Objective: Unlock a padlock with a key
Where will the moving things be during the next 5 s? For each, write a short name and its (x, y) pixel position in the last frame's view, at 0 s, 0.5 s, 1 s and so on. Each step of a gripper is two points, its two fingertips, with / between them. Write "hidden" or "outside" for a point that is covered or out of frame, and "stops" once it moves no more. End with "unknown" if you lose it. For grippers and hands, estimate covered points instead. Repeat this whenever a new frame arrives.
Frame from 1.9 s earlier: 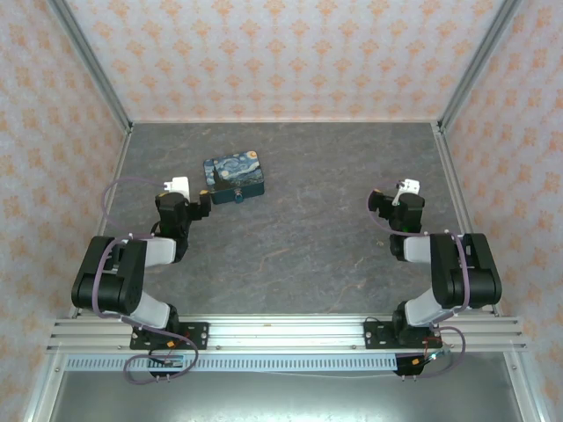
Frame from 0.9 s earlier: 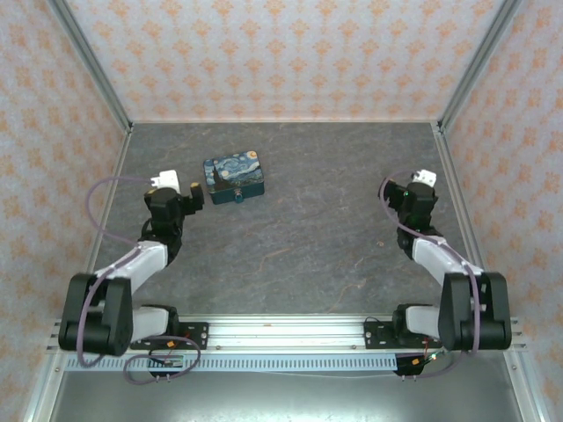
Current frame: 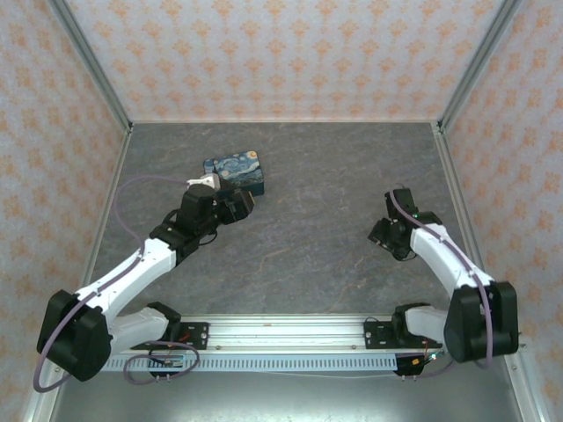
small metal key: hidden hidden hidden hidden (358, 210) (333, 183) (315, 180) (312, 182) (310, 185) (307, 180) (305, 175)
robot's left gripper: (223, 205)/(250, 198) (229, 202)/(256, 196) (230, 201)/(256, 194) (229, 201)/(256, 195) (241, 200)/(263, 186) (288, 182)/(300, 172) (309, 185)/(317, 180) (310, 183)/(315, 180) (308, 182)/(312, 180) (309, 180)/(309, 180) (306, 166)/(306, 166)
robot's right gripper: (370, 238)/(387, 245) (370, 240)/(380, 244) (371, 241)/(378, 243) (374, 240)/(375, 241) (362, 223)/(363, 223) (334, 191)/(334, 191) (312, 186)/(312, 186) (310, 188)/(310, 188) (308, 192)/(309, 192) (307, 191)/(311, 192) (306, 178)/(309, 177)

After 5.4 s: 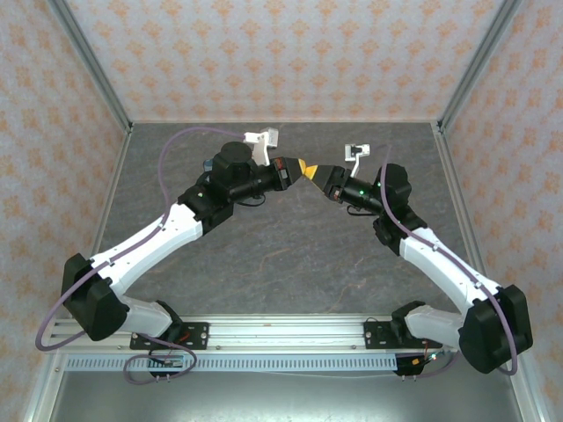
Starry Night tin box: (234, 177) (234, 177) (234, 177) (234, 177) (234, 177) (234, 177) (238, 179) (254, 187) (286, 194) (299, 192) (299, 191)
small blue padlock: hidden hidden hidden hidden hidden (239, 198) (241, 199) (246, 207) (270, 210) (289, 212) (289, 212)
small metal key: (304, 171) (304, 172) (304, 174) (305, 179) (312, 189) (335, 203) (343, 209) (346, 211) (350, 216) (348, 218) (325, 205)
robot's left gripper: (306, 166)/(306, 166) (305, 166)/(305, 166) (305, 166)/(305, 166) (305, 166)/(305, 166) (274, 163)/(295, 158) (252, 157)/(276, 149) (256, 160)/(280, 153) (278, 184)/(303, 182) (309, 194)/(335, 193) (319, 186)/(344, 185) (268, 183)/(293, 187)
robot's right gripper: (303, 177)/(305, 177) (302, 178)/(303, 177) (302, 179)/(303, 179) (302, 180)/(303, 180) (312, 192)/(312, 192) (334, 207)/(334, 207) (341, 213)/(341, 213) (345, 215)/(345, 215) (349, 221)/(349, 221) (346, 225)/(347, 225) (323, 208)/(323, 208)

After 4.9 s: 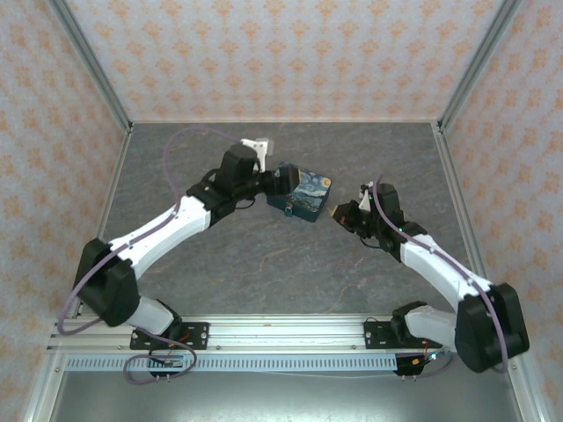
small blue padlock: (289, 212) (289, 212) (289, 212) hidden hidden hidden hidden hidden hidden hidden (304, 221)
small metal key: (329, 210) (311, 185) (308, 186) (308, 186) (308, 186) (309, 186) (311, 186) (320, 189) (329, 193) (323, 215) (312, 229)
robot's left gripper: (274, 172)/(299, 174) (262, 210)/(285, 216) (273, 214)/(291, 218) (279, 215)/(296, 218) (286, 210)/(300, 213) (288, 209)/(301, 211) (295, 211)/(303, 213) (296, 212)/(301, 212) (296, 216)/(301, 215) (302, 222)/(306, 220) (303, 222)/(306, 219)
robot's right gripper: (329, 214)/(329, 214) (307, 186)/(308, 187) (305, 189)/(305, 189) (305, 190)/(305, 190) (305, 190)/(305, 190) (305, 189)/(306, 190) (306, 189)/(306, 189) (307, 189)/(307, 189) (327, 195)/(327, 195) (320, 235)/(320, 235) (312, 233)/(312, 233)

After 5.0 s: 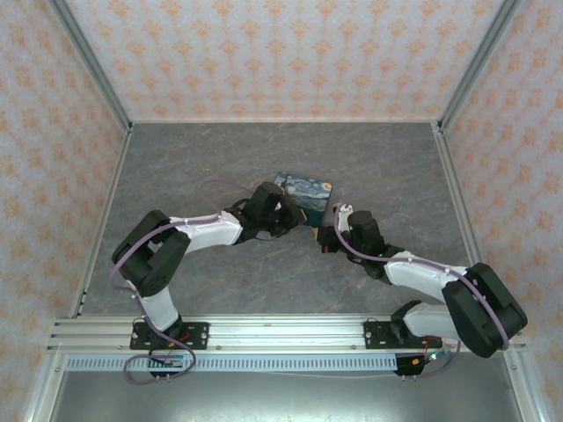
robot's right gripper: (312, 233)/(312, 233) (309, 230)/(310, 230) (309, 229)/(309, 229) stops

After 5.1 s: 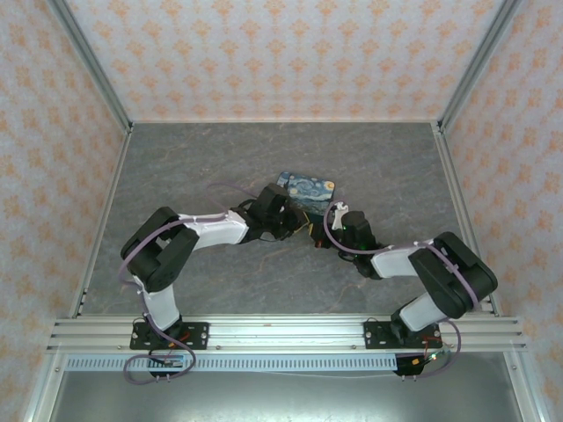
robot's left gripper: (306, 225)/(310, 223) (302, 232)/(312, 224) (291, 230)/(301, 221) (297, 227)/(305, 219) (300, 225)/(305, 219) (301, 223)/(303, 220) (301, 225)/(303, 223) (303, 231)/(305, 229) stops
robot's right gripper: (306, 229)/(306, 229) (302, 232)/(302, 231) (302, 232)/(302, 232) (299, 230)/(299, 231) (298, 232)/(298, 232) (299, 228)/(304, 231) (318, 219)/(331, 218) (318, 239)/(343, 223) (308, 262)/(323, 232) (305, 253)/(311, 236) (301, 247)/(304, 238)

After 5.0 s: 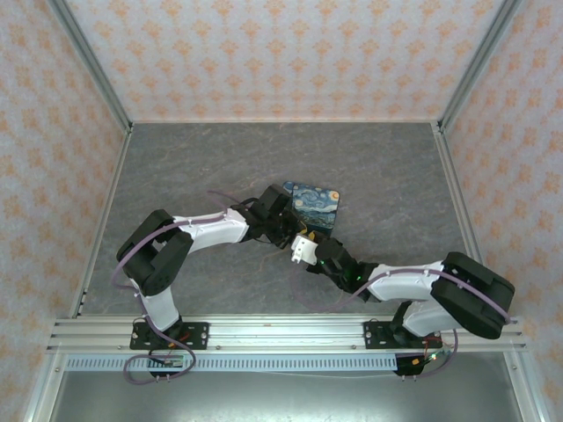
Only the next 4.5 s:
small blue padlock: (302, 231) hidden hidden hidden hidden hidden (297, 236) (297, 237) (293, 237) (290, 237)
robot's left gripper: (305, 235)/(306, 233) (305, 235)/(307, 233) (306, 235)/(307, 234) (305, 234)/(306, 232) (302, 235)/(305, 232) (293, 241)/(302, 232) (275, 228)/(289, 216) (266, 226)/(282, 214) (250, 216)/(268, 203) (263, 203)/(282, 195)
robot's right gripper: (301, 247)/(304, 238) (301, 242)/(302, 239) (303, 240)/(303, 240) (301, 239)/(301, 238) (299, 240)/(299, 240) (296, 241)/(296, 241) (295, 245)/(295, 245) (295, 248)/(295, 248) (299, 243)/(308, 245) (299, 234)/(315, 236)

